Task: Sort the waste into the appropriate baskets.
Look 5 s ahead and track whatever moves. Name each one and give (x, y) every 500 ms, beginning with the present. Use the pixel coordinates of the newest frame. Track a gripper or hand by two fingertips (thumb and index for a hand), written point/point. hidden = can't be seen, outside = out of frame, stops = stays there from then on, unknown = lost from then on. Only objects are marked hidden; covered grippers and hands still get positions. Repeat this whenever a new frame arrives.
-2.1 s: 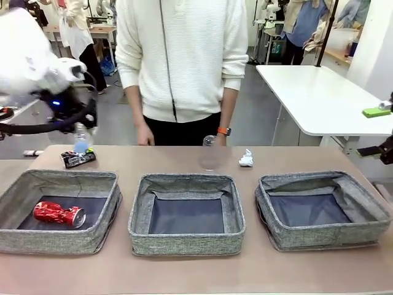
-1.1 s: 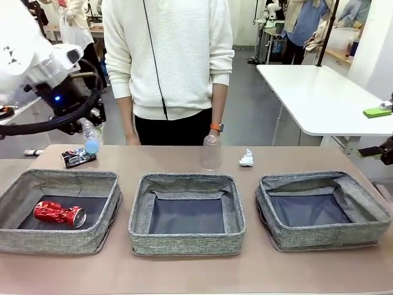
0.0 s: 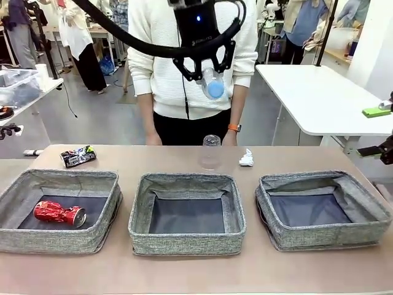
clear plastic bottle with blue cap: (212, 83) (208, 67) (202, 60) (202, 61) (202, 61) (202, 61) (202, 61) (202, 61) (202, 61) (221, 90) (262, 152)
hand on the right: (224, 151)/(228, 160) (226, 151)/(229, 160) (226, 151)/(230, 160) (226, 152)/(230, 160) (226, 152)/(230, 160) (228, 148)/(231, 156) (240, 130)/(239, 139) (260, 138)/(281, 153) (265, 141)/(291, 157) stops
robot's left gripper: (220, 89)/(211, 92) (219, 71)/(209, 74) (208, 73)/(199, 75) (212, 70)/(202, 72) (212, 70)/(202, 72) (212, 70)/(202, 72) (212, 70)/(202, 72) (212, 70)/(202, 72) (212, 70)/(202, 72) (228, 94)/(219, 95) (275, 150)/(267, 149)
robot's right gripper: (360, 153)/(364, 116) (360, 153)/(364, 116) (360, 153)/(364, 116) (360, 153)/(364, 116) (360, 153)/(364, 116) (360, 153)/(364, 116) (360, 153)/(364, 116) (360, 153)/(364, 116) (360, 153)/(364, 116) (391, 161)/outside outside

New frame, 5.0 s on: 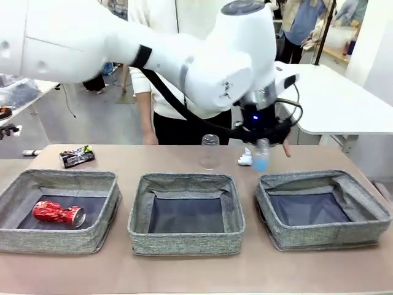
clear plastic bottle with blue cap: (262, 152) (293, 164) (300, 174) (305, 190) (324, 221) stops
hand on the left: (157, 149)/(152, 157) (158, 149)/(153, 157) (158, 149)/(154, 157) (158, 149)/(153, 157) (157, 149)/(153, 157) (154, 149)/(149, 157) (144, 149)/(139, 157) (143, 150)/(138, 158) (141, 151)/(137, 159) (147, 151)/(142, 159) (153, 151)/(148, 159)
hand on the right: (264, 141)/(290, 156) (265, 141)/(291, 157) (265, 141)/(290, 156) (264, 141)/(289, 156) (261, 139)/(284, 153) (246, 135)/(257, 146) (217, 147)/(221, 155) (216, 149)/(220, 157) (214, 151)/(218, 159) (217, 153)/(221, 161) (220, 154)/(224, 163)
robot's left gripper: (275, 150)/(267, 149) (309, 162)/(301, 163) (316, 167)/(297, 167) (320, 168)/(295, 167) (324, 166)/(289, 165) (317, 128)/(278, 135) (218, 82)/(182, 111) (49, 108)/(32, 152) outside outside outside
robot's right gripper: outside outside outside outside outside outside (357, 138)/(364, 98) (329, 139)/(331, 98) (326, 138)/(327, 96) stops

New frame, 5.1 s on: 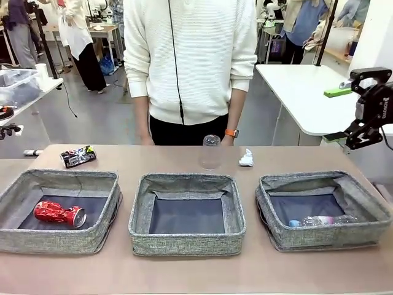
hand on the left: (154, 151)/(149, 159) (138, 140)/(126, 148) (122, 128)/(103, 137) (120, 126)/(98, 135) (120, 126)/(99, 135) (120, 126)/(99, 135) (120, 126)/(99, 136) (121, 127)/(100, 136) (122, 127)/(101, 136) (123, 128)/(104, 137) (124, 128)/(105, 138)
robot's left gripper: outside outside outside outside outside (30, 138)/(19, 124) (22, 127)/(10, 113) (49, 132)/(47, 118) (56, 141)/(56, 131) (75, 150)/(74, 140) (82, 160)/(80, 150)

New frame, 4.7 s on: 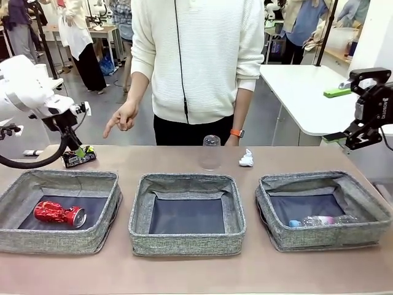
crushed black can: (78, 157) (78, 157) (78, 156) (77, 153) (77, 151) (73, 114) (74, 103) (93, 100) (141, 91) (183, 70) (194, 52)
hand on the left: (123, 128)/(104, 138) (124, 128)/(105, 138) (124, 128)/(105, 138) (122, 128)/(103, 138) (125, 128)/(111, 138) (142, 146)/(136, 154) (136, 151)/(131, 159) (139, 151)/(134, 159) (144, 151)/(139, 159) (158, 151)/(153, 159) (165, 149)/(160, 157)
hand on the right: (225, 154)/(229, 163) (225, 154)/(229, 163) (225, 154)/(228, 163) (224, 154)/(227, 162) (222, 154)/(225, 162) (212, 153)/(215, 161) (207, 152)/(211, 160) (208, 153)/(212, 161) (214, 153)/(218, 162) (226, 154)/(230, 163) (233, 155)/(237, 163)
robot's left gripper: (80, 155)/(79, 145) (84, 161)/(82, 151) (83, 159)/(83, 158) (82, 155)/(81, 152) (81, 152)/(80, 149) (81, 118)/(76, 119) (81, 101)/(75, 102) (86, 96)/(79, 99) (150, 91)/(141, 93) (196, 70)/(185, 73) (202, 54)/(192, 57)

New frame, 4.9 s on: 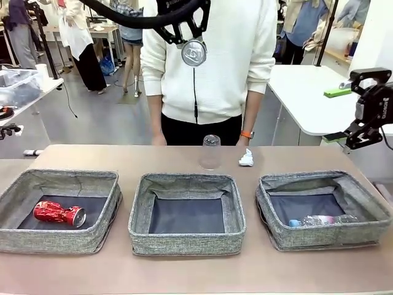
crushed black can: (194, 52) (193, 53) (194, 53) (194, 53) (194, 53) (194, 53) (194, 53) (150, 92) (66, 160) (41, 160) (27, 165)
hand on the left: (166, 149)/(161, 157) (158, 150)/(153, 158) (156, 150)/(151, 158) (147, 144)/(139, 153) (134, 134)/(120, 144) (112, 132)/(84, 142) (109, 134)/(78, 144) (107, 134)/(77, 144) (109, 134)/(79, 143) (108, 135)/(79, 145) (108, 136)/(79, 147)
hand on the right: (236, 155)/(239, 163) (223, 154)/(227, 163) stops
robot's left gripper: (203, 54)/(192, 57) (201, 55)/(191, 58) (202, 55)/(192, 58) (202, 55)/(192, 58) (202, 55)/(192, 58) (202, 55)/(192, 58) (202, 55)/(192, 58) (165, 90)/(154, 91) (82, 153)/(70, 155) (26, 155)/(16, 159) (35, 154)/(20, 162)

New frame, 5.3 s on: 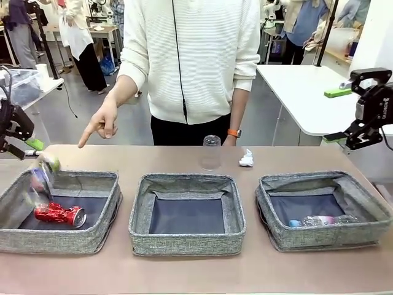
crushed black can: (42, 179) (55, 223) stops
crushed red can: (60, 214) (67, 201) (67, 205) stops
hand on the left: (108, 136)/(80, 147) (109, 136)/(80, 146) (139, 130)/(133, 136) (145, 149)/(140, 157) (139, 152)/(134, 160) (143, 151)/(138, 159) (152, 151)/(147, 159) stops
hand on the right: (223, 154)/(227, 162) (222, 154)/(226, 162) (219, 153)/(222, 162) (209, 153)/(213, 161) (208, 153)/(212, 162) (212, 151)/(215, 159) (219, 143)/(223, 148) (230, 130)/(240, 140) (231, 127)/(247, 139) stops
robot's left gripper: (41, 144)/(14, 158) (42, 139)/(13, 155) (82, 102)/(61, 128) (65, 73)/(72, 107) (56, 85)/(61, 119) stops
robot's right gripper: (326, 138)/(326, 96) (326, 138)/(326, 96) (326, 138)/(326, 96) (326, 138)/(326, 96) (326, 138)/(326, 96) (326, 138)/(326, 96) (326, 138)/(326, 96) (326, 138)/(326, 96) (326, 138)/(326, 96) (314, 144)/(299, 119) (300, 131)/(277, 128)

